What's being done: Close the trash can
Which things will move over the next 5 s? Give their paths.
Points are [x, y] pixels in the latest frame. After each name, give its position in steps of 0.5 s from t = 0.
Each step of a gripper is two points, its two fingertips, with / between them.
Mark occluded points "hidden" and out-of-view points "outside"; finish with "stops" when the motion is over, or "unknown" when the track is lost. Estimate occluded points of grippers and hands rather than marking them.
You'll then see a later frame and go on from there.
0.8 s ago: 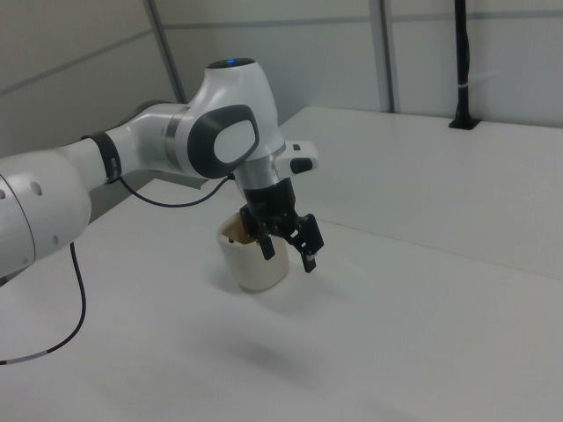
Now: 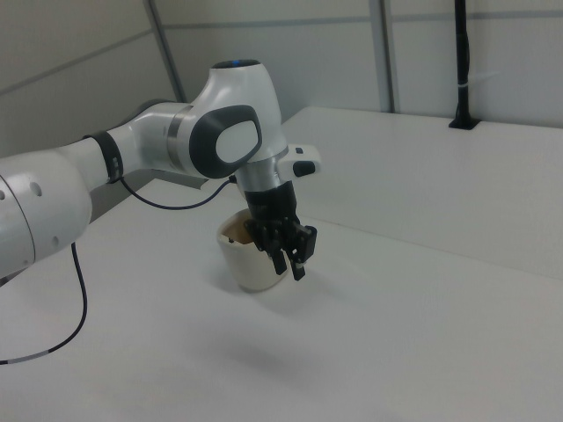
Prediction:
cream trash can lid: hidden hidden hidden hidden [256, 199] [253, 201] [251, 202] [250, 210] [248, 221] [247, 227] [247, 227]
gripper: [303, 277]/[282, 271] [293, 276]/[293, 276] [292, 272]/[292, 272] [281, 200]/[281, 200] [269, 157]/[269, 157] [264, 166]/[263, 166] [251, 185]/[251, 185] [248, 218]/[247, 218] [246, 228]/[245, 228] [251, 219]/[250, 219] [262, 234]/[255, 234]

